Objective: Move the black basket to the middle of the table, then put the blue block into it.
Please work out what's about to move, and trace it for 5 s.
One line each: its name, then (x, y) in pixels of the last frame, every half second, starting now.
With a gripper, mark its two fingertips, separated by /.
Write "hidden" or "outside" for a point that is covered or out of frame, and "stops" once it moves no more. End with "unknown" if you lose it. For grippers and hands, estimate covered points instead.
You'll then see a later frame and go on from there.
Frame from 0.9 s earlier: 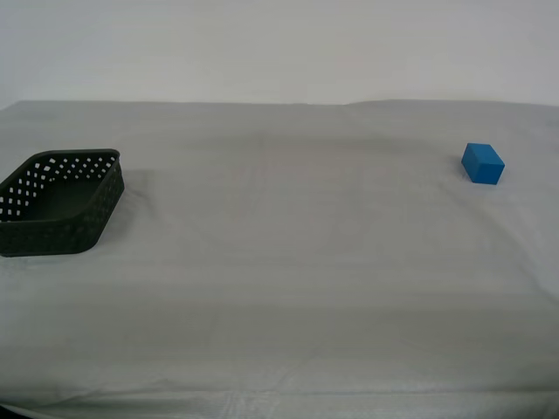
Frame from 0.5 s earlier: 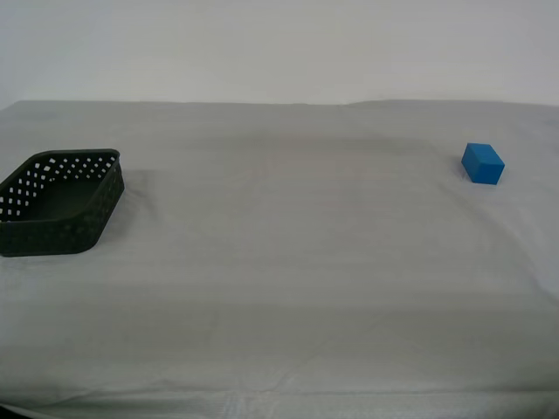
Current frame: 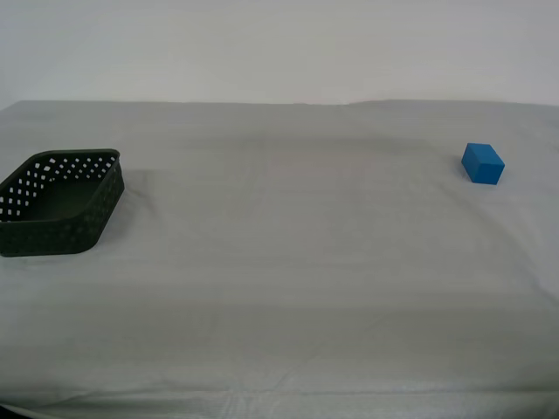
black perforated basket: (58, 202) (58, 202) (58, 202) (58, 202) (58, 202) (60, 195) (104, 175) (222, 154) (280, 163) (291, 182) (291, 182)
left gripper: outside outside outside (0, 93)/(23, 86) (0, 170)/(33, 164) (17, 182)/(29, 180) (61, 167)/(67, 165) (182, 144)/(188, 143) (240, 143)/(260, 140) (244, 110)/(281, 104) outside

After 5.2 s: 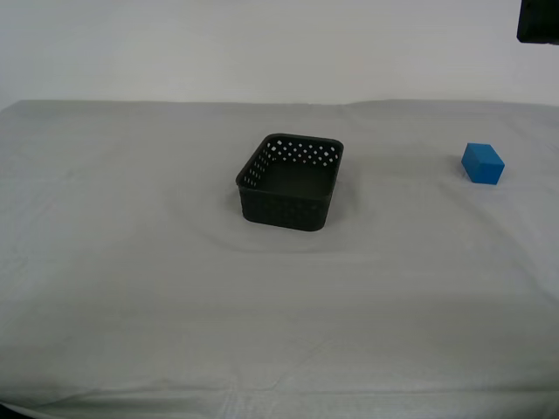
blue block: (483, 163) (483, 163) (483, 163) (483, 163) (484, 163) (424, 120) (363, 78) (291, 96) (295, 182) stops
left gripper: outside outside (0, 21)/(0, 15) (6, 73)/(50, 67) (11, 74)/(54, 68) (12, 72)/(55, 66) stops
right gripper: (530, 42)/(557, 45) (530, 46)/(557, 50) (481, 97)/(528, 99) (467, 155)/(514, 154) (468, 167)/(502, 163) (410, 126)/(445, 120) (351, 86)/(387, 77) (277, 93)/(314, 86) (270, 131)/(308, 123) stops

